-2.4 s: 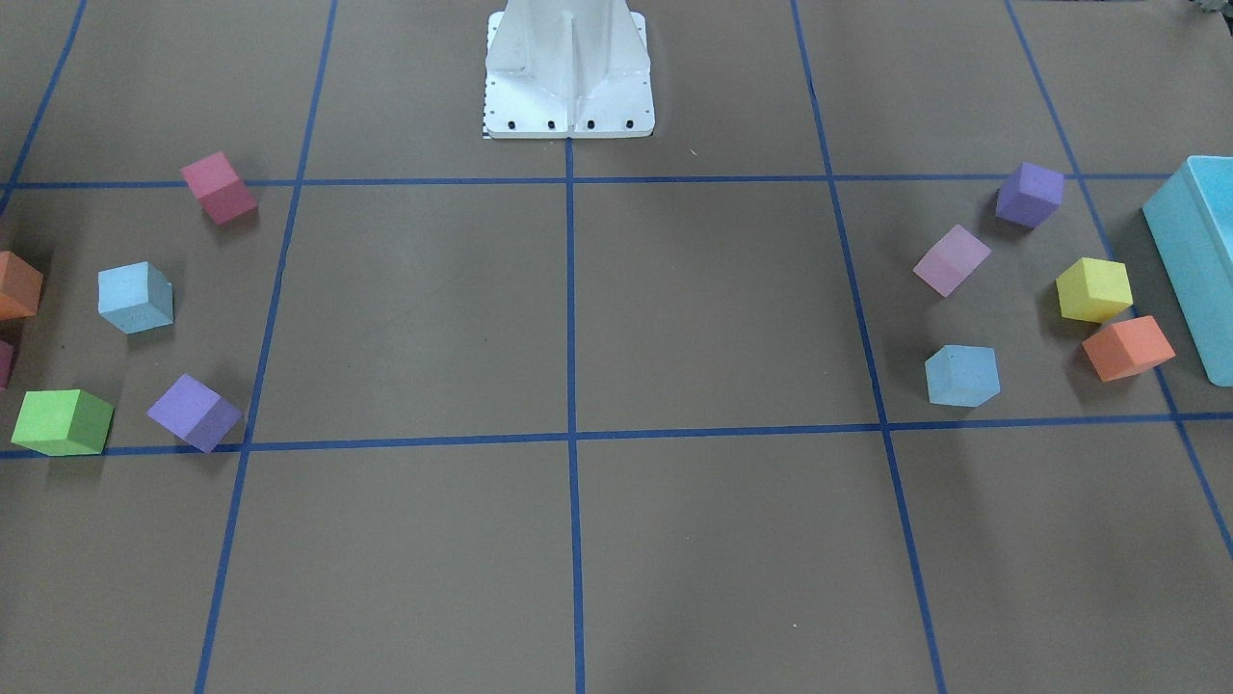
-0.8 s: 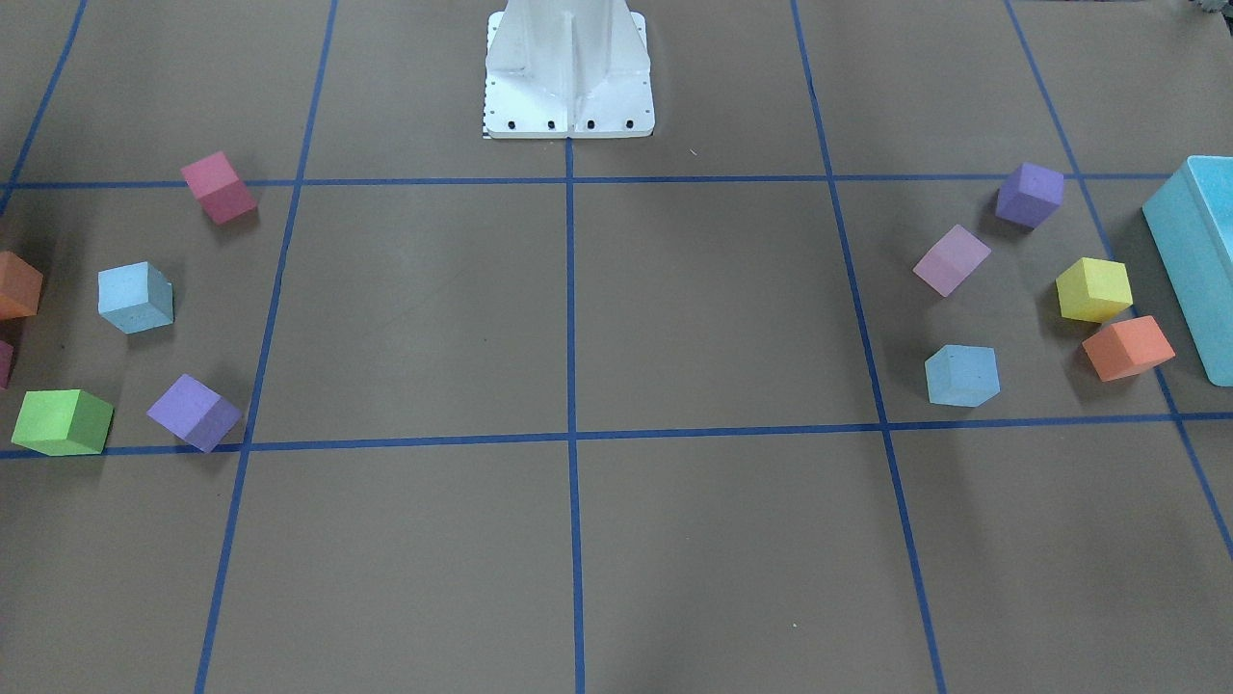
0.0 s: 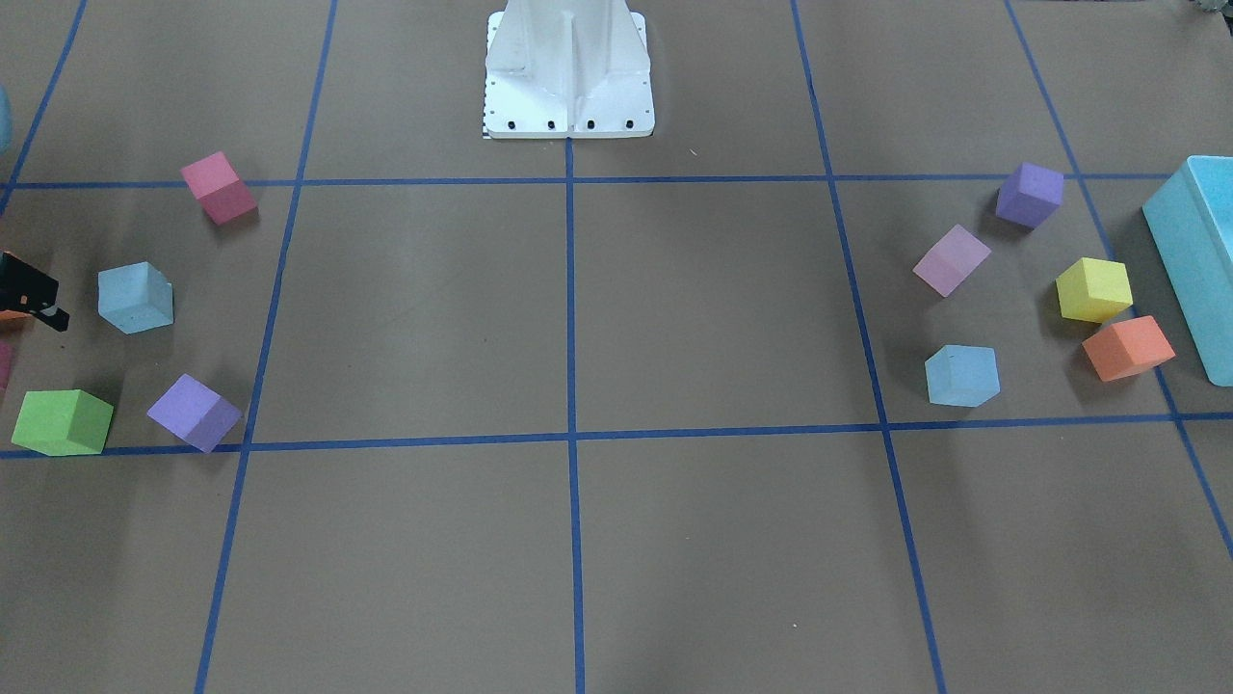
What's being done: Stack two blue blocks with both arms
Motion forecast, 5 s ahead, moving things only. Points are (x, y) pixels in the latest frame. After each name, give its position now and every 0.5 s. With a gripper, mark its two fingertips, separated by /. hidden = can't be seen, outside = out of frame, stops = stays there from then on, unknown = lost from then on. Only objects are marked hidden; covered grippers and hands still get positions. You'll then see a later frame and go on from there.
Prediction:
light blue block: (135, 297) (135, 297) (135, 297) (135, 297) (135, 297) (135, 297) (135, 297) (137, 298) (139, 300) (159, 309) (227, 317)
robot's right gripper: (61, 325)/outside (118, 296)/(45, 311) (154, 290)/(82, 303) (157, 284)/(86, 296) (156, 278)/(85, 292) (165, 279)/(95, 294) (173, 289)/(103, 304) (175, 293)/(106, 307) (167, 298)/(120, 308) (171, 301)/(130, 311) (238, 329)/(196, 338)

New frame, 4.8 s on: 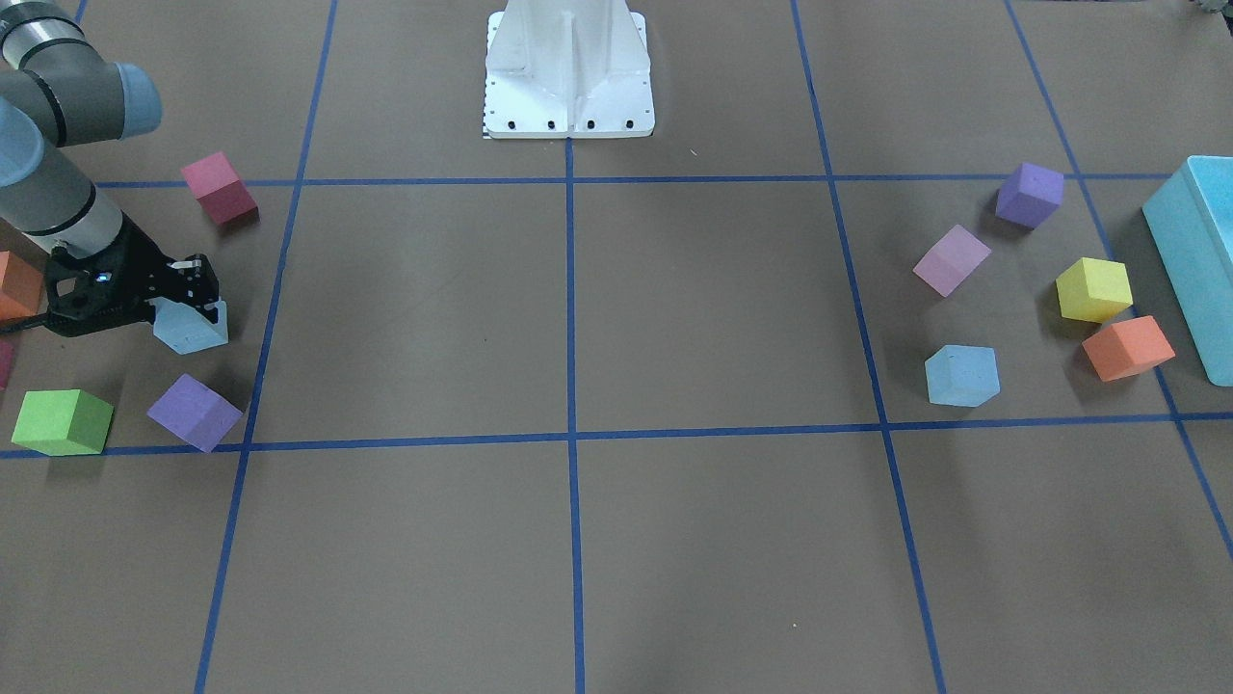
light blue block: (189, 322) (312, 307) (435, 293) (512, 292) (543, 303) (552, 308) (559, 310) stops
robot's right gripper: (211, 319)/(170, 328) (317, 333)/(275, 340) (471, 295)/(431, 299) (543, 293)/(503, 295) (561, 310)/(522, 310) (575, 317)/(536, 317) (578, 318)/(540, 318) (584, 315)/(542, 316) (594, 312)/(529, 313) (492, 345)/(417, 350) (113, 400)/(14, 417)

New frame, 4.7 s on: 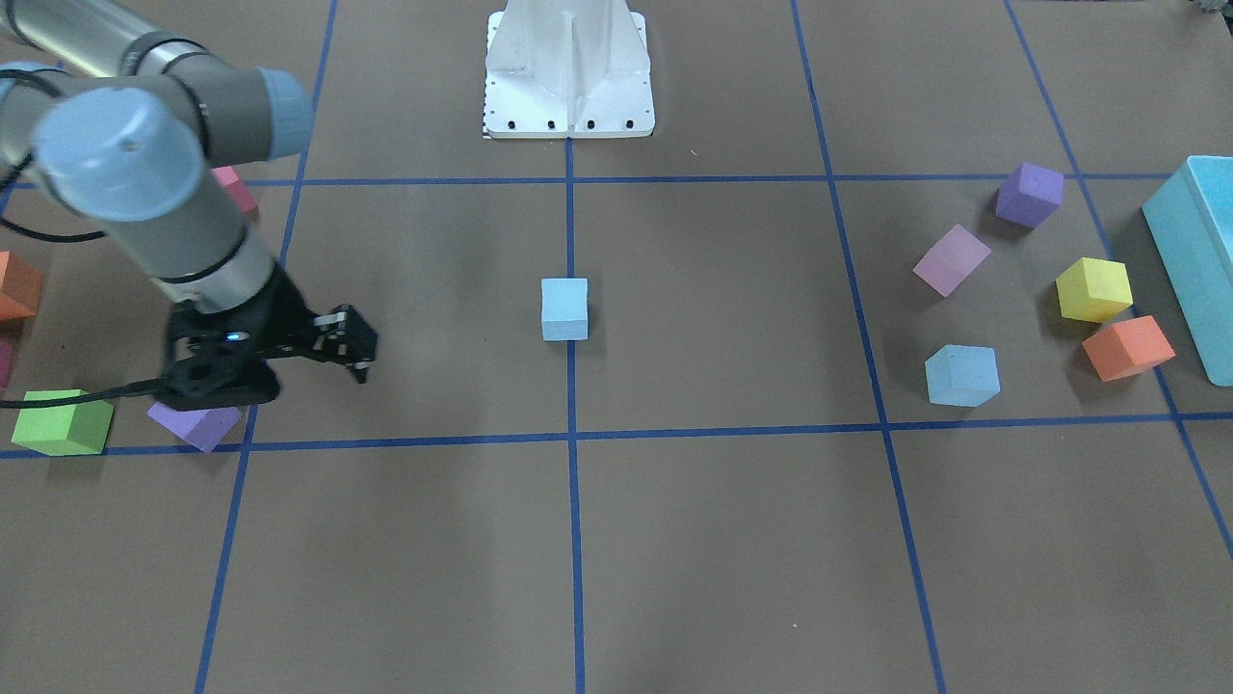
robot's left gripper: outside outside (1096, 369)/(1025, 355) (1031, 398)/(962, 379) (1043, 398)/(975, 384) (1046, 387)/(979, 375) (1021, 381)/(956, 370) (1008, 376)/(943, 368) (1005, 374)/(941, 367) (996, 373)/(933, 366) (994, 376)/(930, 369)
robot's right gripper: (359, 377)/(276, 385) outside outside outside outside outside stops

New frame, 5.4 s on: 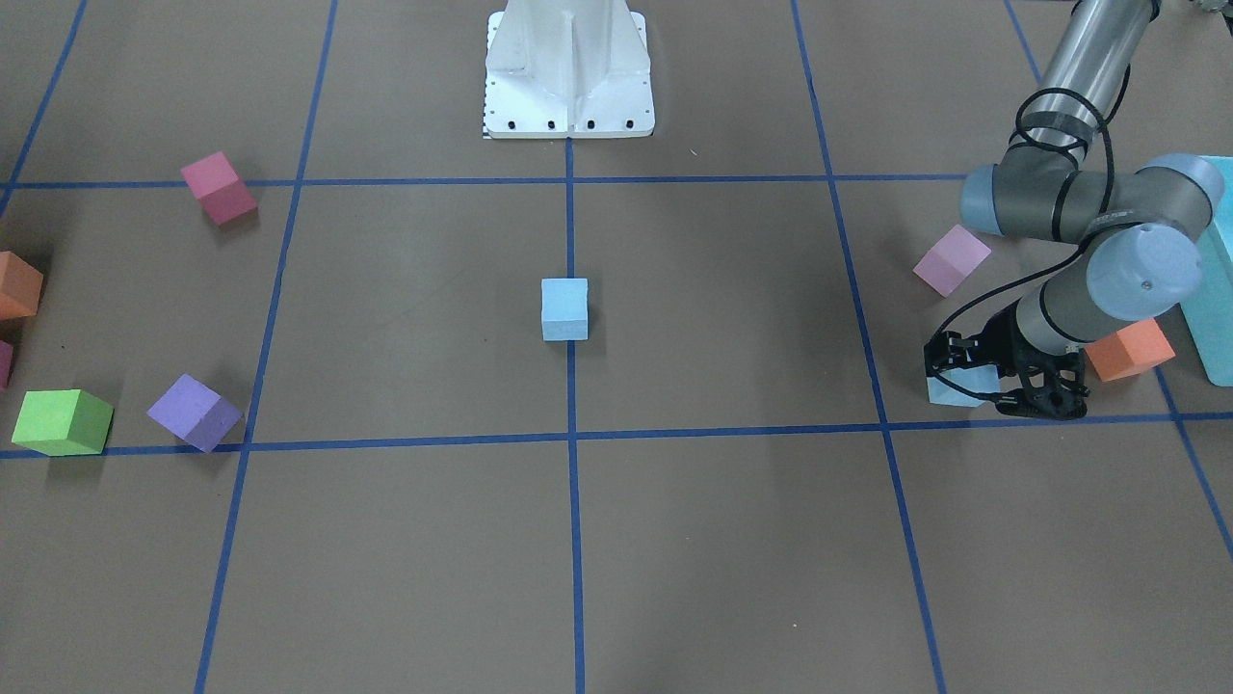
light blue block: (961, 376) (939, 378) (917, 381) (845, 357) (727, 310) (626, 278) (575, 284) (572, 285) stops
robot's left gripper: (987, 377)/(929, 370) (974, 378)/(933, 373) (954, 381)/(913, 375) (879, 354)/(837, 354) (739, 297)/(696, 300) (643, 265)/(598, 266) (596, 281)/(550, 281) stops

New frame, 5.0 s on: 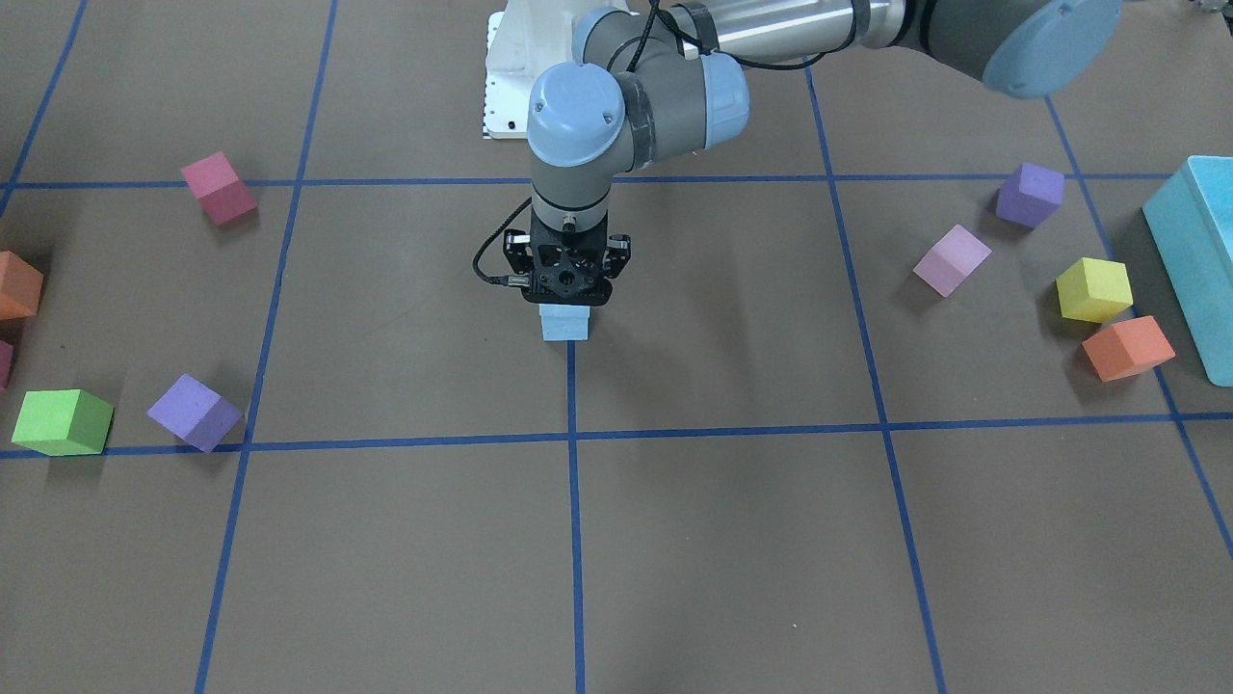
robot's left gripper: (589, 285)/(546, 282) (589, 286)/(547, 283) (589, 285)/(544, 282) (596, 283)/(534, 279) (619, 280)/(545, 272) (863, 304)/(785, 287) (1205, 300)/(1124, 282) outside outside stops

